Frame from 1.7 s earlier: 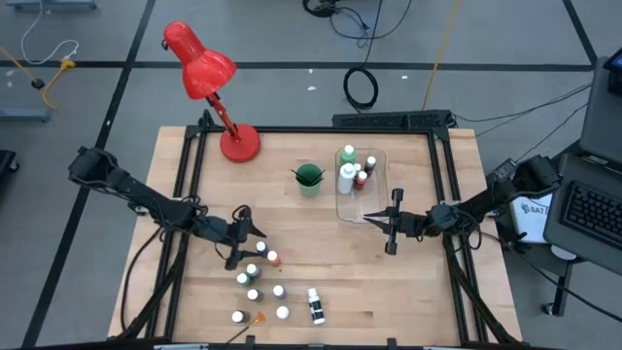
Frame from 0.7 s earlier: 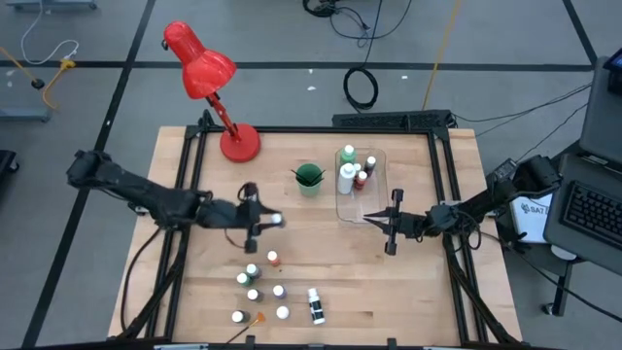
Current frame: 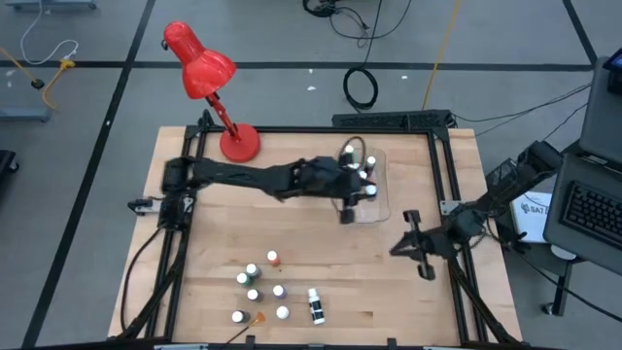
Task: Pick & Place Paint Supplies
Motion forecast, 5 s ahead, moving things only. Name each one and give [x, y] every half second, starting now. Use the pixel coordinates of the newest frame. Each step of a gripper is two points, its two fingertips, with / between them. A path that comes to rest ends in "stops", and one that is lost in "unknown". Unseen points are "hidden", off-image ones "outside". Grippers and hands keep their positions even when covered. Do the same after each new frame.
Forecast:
dark blue paint bottle: [370, 193] [375, 181] [377, 175] [378, 181] [381, 188] [377, 182] [378, 181] [377, 184] [376, 190] stops
robot's left gripper: [374, 186]/[375, 193] [380, 170]/[381, 176] [380, 168]/[382, 174] [382, 174]/[384, 181] [384, 179]/[386, 185] [381, 174]/[383, 180] [380, 173]/[382, 179] [378, 171]/[383, 182] [375, 176]/[377, 188] [268, 212]/[268, 218] [250, 230]/[250, 231]
robot's right gripper: [391, 253]/[390, 251] [403, 266]/[402, 264] [400, 262]/[400, 260] [400, 262]/[399, 261] [400, 262]/[400, 261] [400, 262]/[400, 261] [400, 262]/[400, 260] [400, 262]/[400, 261] [400, 262]/[399, 261] [399, 262]/[399, 261] [396, 257]/[396, 256]

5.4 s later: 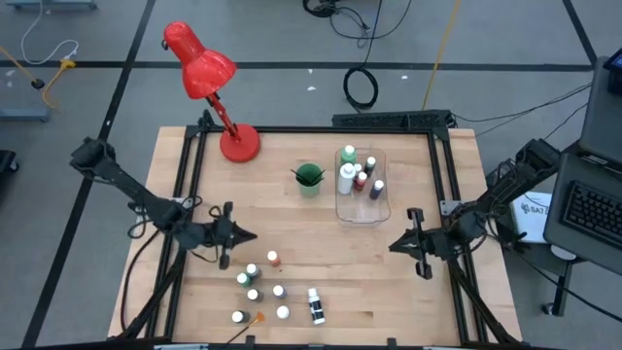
robot's left gripper: [257, 237]/[257, 238] [268, 245]/[264, 261] [274, 245]/[269, 267] [273, 244]/[267, 264] [251, 264]/[241, 284] [248, 269]/[240, 289] [249, 272]/[240, 292] [249, 269]/[241, 289] [247, 272]/[238, 293] [249, 271]/[241, 292] [248, 276]/[242, 289]

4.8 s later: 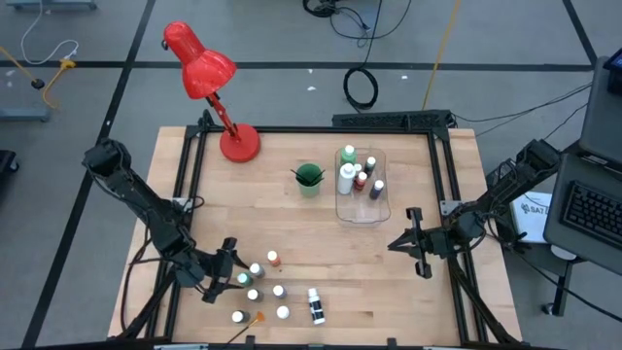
green paint bottle: [245, 280] [244, 281] [245, 251] [294, 220] [351, 197] [363, 190] [362, 190] [361, 195] stops
robot's left gripper: [250, 271]/[243, 289] [245, 280]/[242, 286] [245, 246]/[244, 253] [291, 212]/[291, 219] [353, 186]/[354, 192] [368, 184]/[370, 189] [364, 183]/[366, 189] [360, 185]/[364, 198] [358, 183]/[362, 198] [293, 213]/[294, 230] [259, 239]/[263, 256]

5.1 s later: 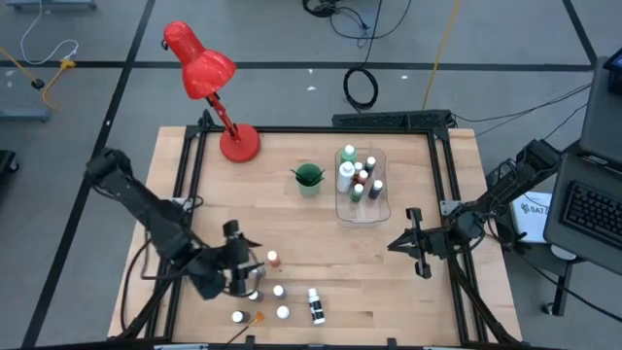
orange paint bottle: [274, 259] [274, 259] [275, 259] [275, 258] [287, 251] [330, 222] [365, 202] [369, 202] stops
robot's left gripper: [263, 246]/[265, 263] [273, 241]/[274, 257] [273, 247]/[274, 262] [274, 245]/[275, 260] [278, 247]/[278, 253] [328, 209]/[328, 217] [369, 192]/[369, 198] [370, 190]/[370, 196] [370, 190]/[370, 196] [370, 188]/[370, 197] [361, 187]/[361, 203]

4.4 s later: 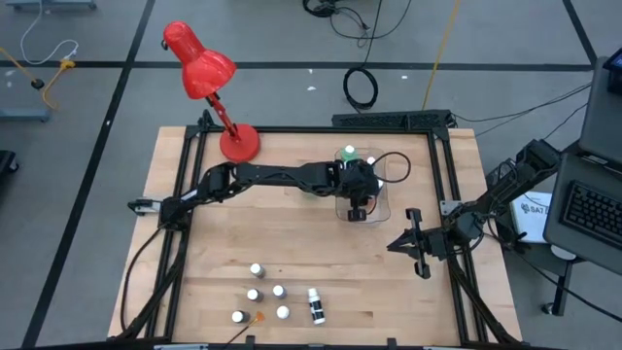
gray paint bottle: [258, 271] [258, 271] [258, 271] [258, 271] [258, 271] [258, 271] [258, 271] [258, 271] [297, 228] hidden hidden
robot's left gripper: [370, 190]/[370, 196] [366, 187]/[366, 203] [307, 188]/[308, 207] [260, 266]/[259, 268] [256, 274]/[253, 283] [260, 261]/[255, 282] [261, 254]/[257, 274] [261, 261]/[259, 271] [289, 231]/[289, 238] [344, 192]/[344, 198] [347, 189]/[347, 195]

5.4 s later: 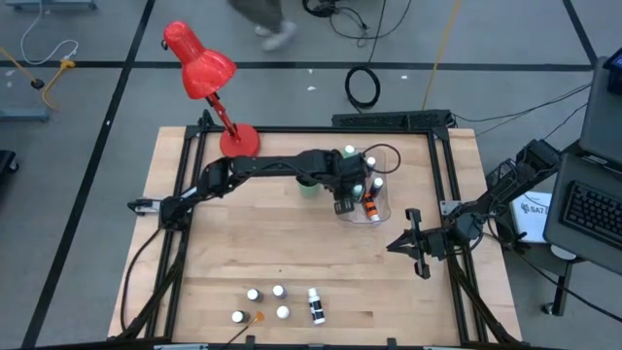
robot's left gripper: [346, 184]/[347, 190] [345, 180]/[347, 190] [324, 171]/[326, 187] [278, 172]/[278, 176] [274, 169]/[274, 170] [269, 177]/[269, 178] stops
robot's right gripper: [388, 249]/[388, 248] [388, 249]/[388, 248] [388, 249]/[388, 248] [388, 250]/[387, 249] [381, 239]/[381, 238] [368, 222]/[368, 222] [339, 240]/[339, 232] [299, 275]/[295, 261] [278, 304]/[270, 289] [275, 302]/[270, 284] [278, 293]/[274, 276]

